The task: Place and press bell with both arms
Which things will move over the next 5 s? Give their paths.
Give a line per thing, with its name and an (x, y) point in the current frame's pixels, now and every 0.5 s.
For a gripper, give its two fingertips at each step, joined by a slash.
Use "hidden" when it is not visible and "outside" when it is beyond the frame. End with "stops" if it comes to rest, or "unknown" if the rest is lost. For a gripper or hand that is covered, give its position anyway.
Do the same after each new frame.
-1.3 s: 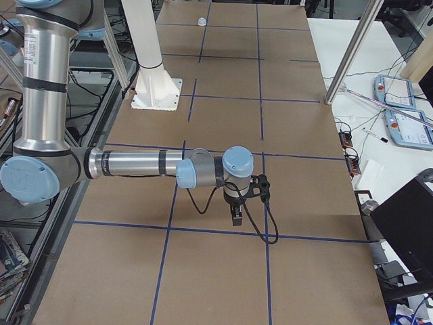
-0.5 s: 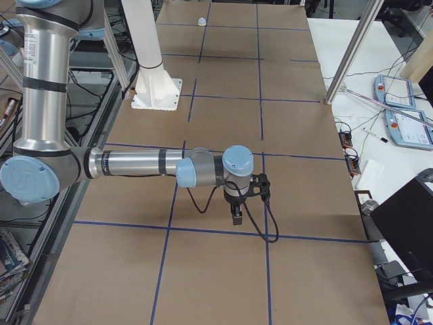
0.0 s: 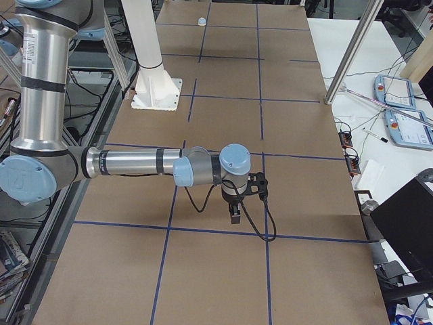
small blue and white bell: (202, 22) (202, 22) (202, 22) (202, 22) (202, 22) (203, 22) (206, 21) (214, 22) (224, 24) (240, 33) (246, 52)
robot's left gripper: (230, 0)/(227, 4) (219, 15)/(218, 20) (208, 20)/(205, 26) (203, 22)/(200, 28) (201, 23)/(198, 28) (200, 24)/(197, 29) (202, 25)/(200, 29) (212, 23)/(209, 27) (222, 28)/(220, 31) (237, 36)/(235, 40) (245, 53)/(244, 58)

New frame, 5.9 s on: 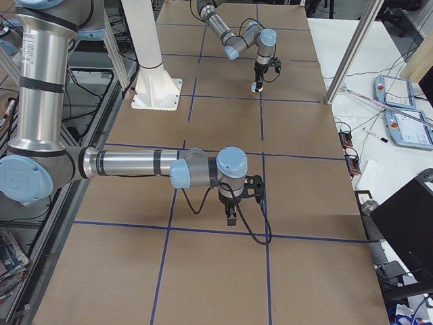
small blue and white bell: (256, 87) (256, 91) (255, 94) (255, 97) (256, 97) (256, 97) hidden hidden hidden hidden hidden
robot's left gripper: (253, 87)/(254, 94) (252, 93)/(253, 100) (252, 94)/(252, 101) (252, 94)/(252, 102) (255, 86)/(256, 95) (255, 59)/(254, 67) (249, 26)/(247, 32) (242, 1)/(239, 6) outside/(233, 1) stops
robot's right gripper: (228, 198)/(230, 221) (228, 198)/(230, 221) (228, 198)/(230, 221) (229, 198)/(231, 221) (229, 198)/(231, 221) (229, 198)/(231, 220) (229, 198)/(231, 220) (231, 194)/(233, 217) (247, 156)/(251, 175) (253, 107)/(257, 122) (251, 87)/(253, 100)

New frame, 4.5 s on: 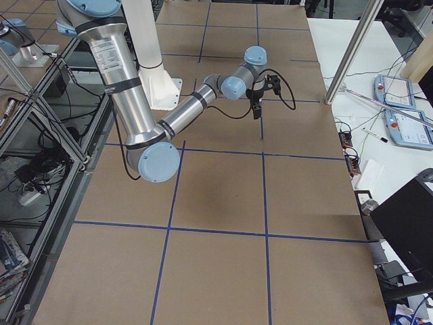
robot's right gripper: (252, 105)/(256, 120) (251, 86)/(253, 99) (253, 81)/(254, 89) (256, 86)/(256, 86) (259, 91)/(259, 91) (258, 93)/(258, 93) (256, 94)/(256, 94) (259, 88)/(259, 88) (269, 86)/(269, 86) (284, 109)/(285, 112) (286, 145)/(291, 155)

